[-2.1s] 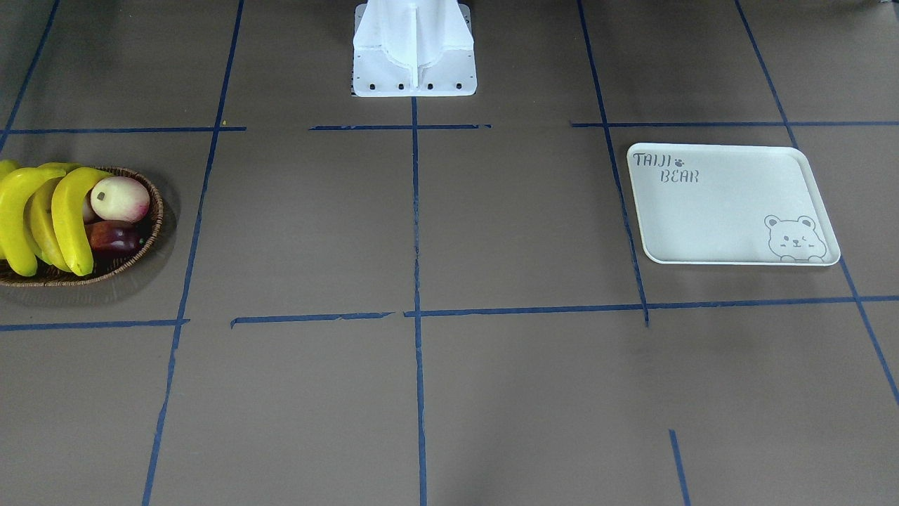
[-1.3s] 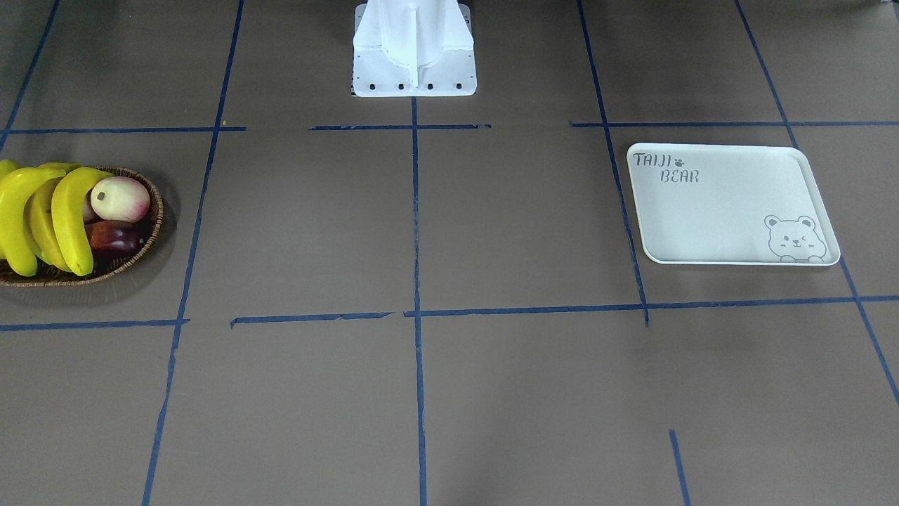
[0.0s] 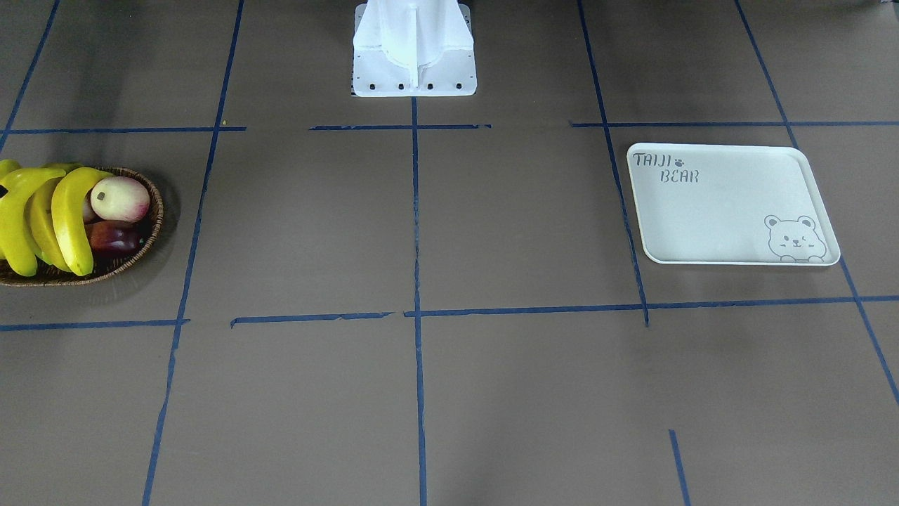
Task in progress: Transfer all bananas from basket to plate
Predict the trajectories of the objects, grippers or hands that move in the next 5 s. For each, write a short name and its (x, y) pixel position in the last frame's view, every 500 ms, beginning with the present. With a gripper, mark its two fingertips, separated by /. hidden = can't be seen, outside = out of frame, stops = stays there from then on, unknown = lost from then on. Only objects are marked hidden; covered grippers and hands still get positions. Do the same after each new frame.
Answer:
yellow banana: (15, 218) (15, 220) (21, 223) (42, 227) (63, 231) (142, 223) (235, 212) (327, 201) (389, 178) (418, 166) (439, 157)
robot's left gripper: outside outside outside outside outside/(898, 147) (878, 180)/(827, 168) (725, 170)/(681, 157) (588, 142)/(549, 147) (507, 148)/(473, 167) (466, 166)/(433, 192) (455, 164)/(421, 189)
robot's right gripper: (1, 196)/outside (33, 198)/(0, 184) (34, 196)/(18, 190) (22, 189)/(3, 186) (57, 191)/(35, 196) (151, 185)/(130, 194) (243, 176)/(224, 186) (327, 162)/(308, 174) (390, 139)/(372, 152) (428, 123)/(409, 136) (438, 116)/(419, 129)

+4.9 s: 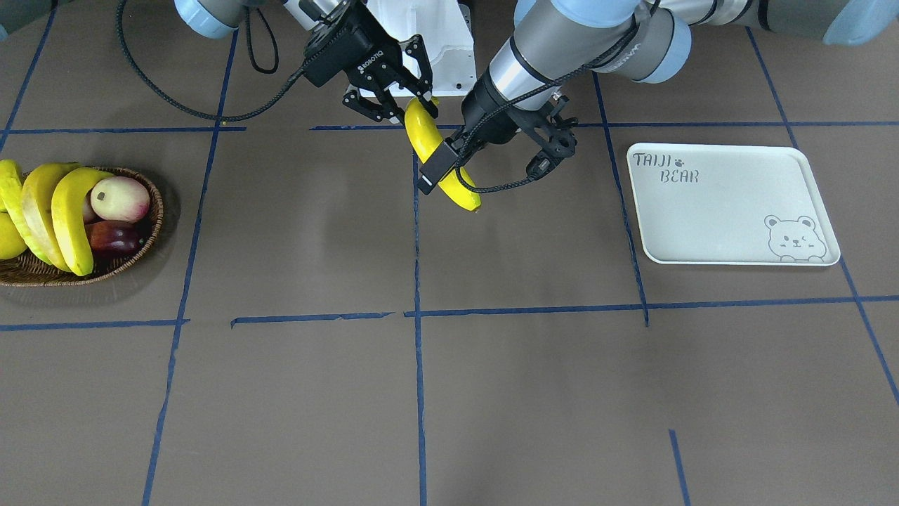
yellow banana: (438, 157) (440, 157) (441, 157) (508, 169) (596, 184) (685, 199) (767, 200) (781, 212) (792, 222) stops
robot's left gripper: (456, 164)/(423, 189) (447, 170)/(423, 189) (443, 179)/(430, 189) (471, 193)/(460, 203) (571, 213)/(561, 223) (688, 220)/(678, 229) (796, 222)/(784, 230) (816, 223)/(799, 233) (867, 204)/(838, 214) stops
robot's right gripper: (437, 116)/(418, 130) (438, 115)/(419, 129) (442, 108)/(416, 127) (433, 97)/(386, 131) (365, 141)/(313, 160) (289, 172)/(231, 186) (210, 184)/(150, 201) (187, 186)/(126, 203) (123, 173)/(59, 191) (44, 152)/outside (17, 159)/outside

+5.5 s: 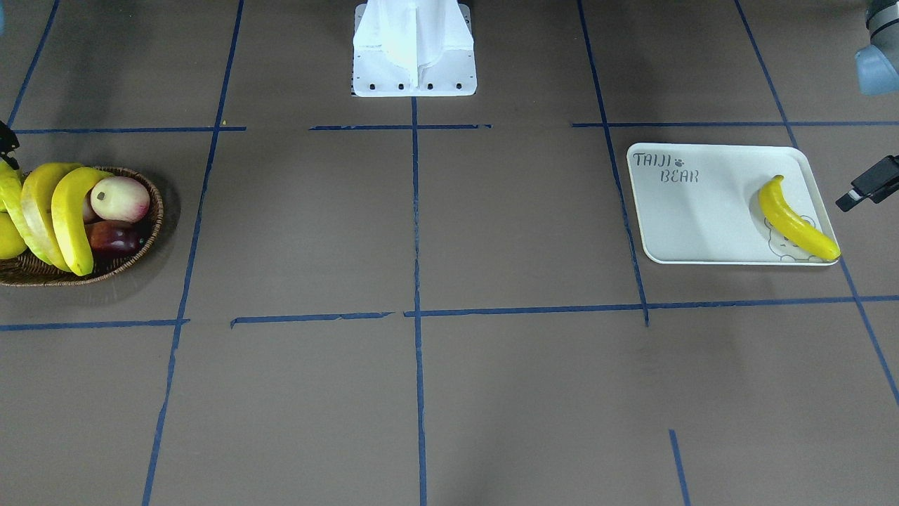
yellow banana: (18, 214) (18, 215) (16, 217) (7, 229) (26, 236) (95, 236) (163, 236) (241, 216) (321, 191) (384, 170) (410, 157)
robot's left gripper: (870, 201)/(841, 208) (870, 201)/(840, 208) (869, 201)/(840, 208) (869, 201)/(840, 208) (868, 201)/(839, 208) (861, 205)/(829, 203) (797, 213)/(765, 202) (703, 214)/(676, 207) (563, 194)/(539, 199) (494, 174)/(466, 180) (448, 164)/(415, 170)
robot's right gripper: (16, 168)/outside (27, 173)/outside (26, 181)/outside (16, 185)/outside outside (30, 201)/(5, 210) (170, 195)/(150, 204) (266, 175)/(249, 185) (356, 150)/(340, 161) (410, 125)/(395, 137) (436, 112)/(420, 124)

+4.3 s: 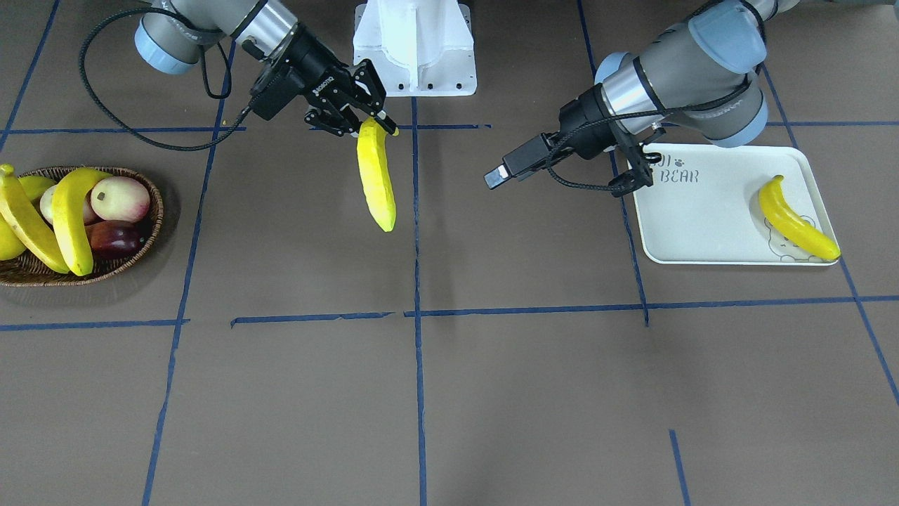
yellow banana: (375, 174) (402, 161) (420, 151) (421, 150) (421, 149) (422, 146) (425, 145) (491, 163) (602, 189) (711, 215) (756, 224)
robot's left gripper: (513, 177)/(487, 184) (456, 167)/(425, 173) (439, 159)/(407, 165) (433, 155)/(401, 160) (423, 156)/(399, 159) (417, 157)/(403, 159) (420, 159)/(408, 161) (453, 179)/(442, 182) (575, 224)/(567, 229) (712, 229)/(704, 234) (775, 233)/(766, 239)
robot's right gripper: (395, 132)/(379, 143) (431, 115)/(416, 127) (439, 110)/(424, 122) (440, 108)/(425, 120) (440, 108)/(425, 120) (440, 109)/(425, 120) (443, 95)/(410, 122) (413, 99)/(375, 130) (350, 148)/(305, 168) (311, 178)/(261, 193) (305, 179)/(255, 195)

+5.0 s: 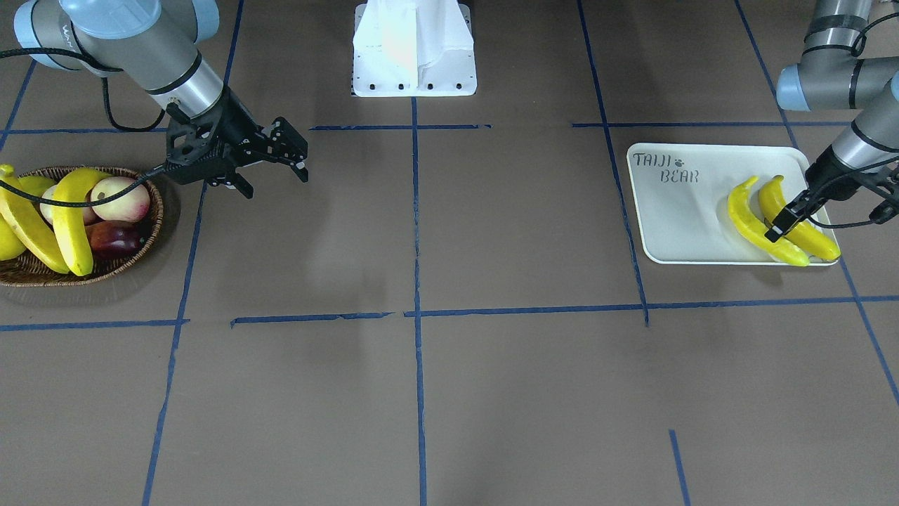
robot's left gripper: (778, 233)/(768, 239) (821, 221)/(797, 230) (826, 212)/(797, 219) stops
robot's right gripper: (305, 179)/(255, 195) (278, 185)/(227, 199) (155, 189)/(101, 206) (66, 180)/(8, 200) (42, 189)/outside (36, 192)/outside (28, 193)/outside (31, 194)/outside (39, 193)/(4, 201) stops

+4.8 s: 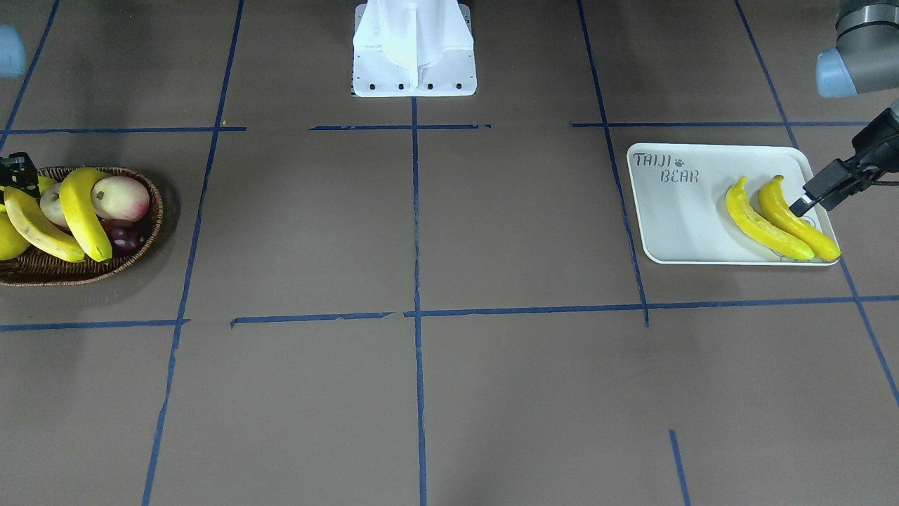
darker yellow banana: (35, 228) (33, 236) (31, 245) (28, 254) (112, 248) (204, 242) (271, 232) (337, 222) (373, 209) (396, 194) (412, 185)
robot's left gripper: (822, 209)/(794, 214) (821, 209)/(793, 214) (820, 209)/(792, 214) (818, 209)/(789, 215) (798, 209)/(771, 214) (743, 218)/(719, 226) (659, 218)/(626, 233) (548, 195)/(507, 219) (470, 202)/(430, 235) (453, 205)/(413, 240) (448, 198)/(409, 233)
robot's right gripper: (39, 194)/(12, 200) (28, 198)/(1, 204) (6, 202)/outside outside (62, 204)/(30, 209) (195, 201)/(167, 203) (279, 202)/(252, 202) (338, 189)/(311, 187) (382, 168)/(357, 166) (401, 156)/(376, 154) (403, 157)/(378, 156)

